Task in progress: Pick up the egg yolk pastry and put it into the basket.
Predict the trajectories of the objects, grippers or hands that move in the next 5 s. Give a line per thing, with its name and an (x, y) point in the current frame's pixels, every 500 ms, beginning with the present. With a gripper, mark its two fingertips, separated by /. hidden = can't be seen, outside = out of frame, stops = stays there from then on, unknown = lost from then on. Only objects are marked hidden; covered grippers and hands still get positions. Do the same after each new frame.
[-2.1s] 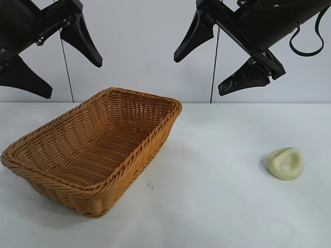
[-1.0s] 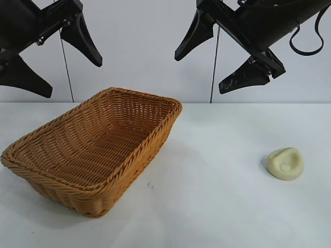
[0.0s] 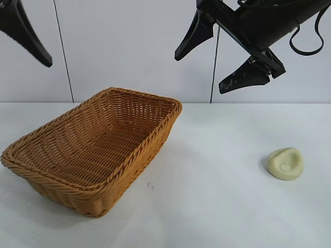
brown wicker basket: (94, 149) (94, 149) (94, 149) (94, 149) (94, 149) (94, 150) (104, 141) (113, 113) (131, 135) (144, 147) (145, 149)
left gripper: (50, 66)/(0, 95) (29, 103)/(0, 134) (42, 107)/(0, 143) (56, 151)/(2, 200) (56, 170)/(21, 214) (48, 179)/(37, 203) (43, 162)/(36, 177) (46, 126)/(33, 130) (64, 138)/(46, 134) (79, 146)/(61, 139) (82, 148)/(62, 141)

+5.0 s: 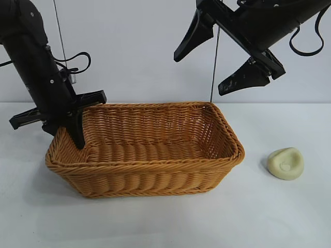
left gripper: (81, 149)/(63, 141) (97, 142)/(52, 144) (94, 115)/(43, 126) (53, 91)/(8, 92) (14, 83)/(0, 84) outside outside outside outside outside outside
right gripper: (175, 61)/(220, 94) (175, 61)/(220, 94) (175, 61)/(220, 94) (175, 61)/(220, 94) (175, 61)/(220, 94) (175, 61)/(220, 94) (175, 61)/(220, 94) (183, 72)/(229, 100) (208, 86)/(258, 100) (231, 117)/(282, 124) (249, 152)/(300, 156)

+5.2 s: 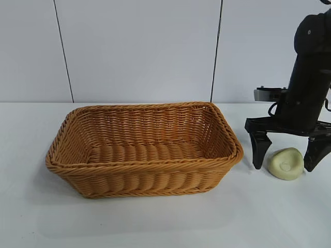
pale yellow egg yolk pastry: (285, 164) (286, 153) (280, 105) (231, 80) (176, 92) (156, 133) (151, 154) stops
right gripper: (258, 168)/(308, 171) (273, 160)/(299, 156) (273, 112)/(292, 104) (224, 88)/(244, 77) (170, 100)/(188, 89) (148, 142)/(166, 132) (135, 159)/(176, 148) (147, 119)/(195, 109) (187, 75)/(234, 70) (240, 61)/(288, 60) (271, 63)/(322, 64)

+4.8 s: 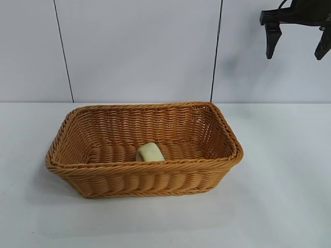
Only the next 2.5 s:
right gripper: (269, 58)/(318, 59) (289, 75)/(326, 76) (329, 98)/(330, 99) outside outside outside

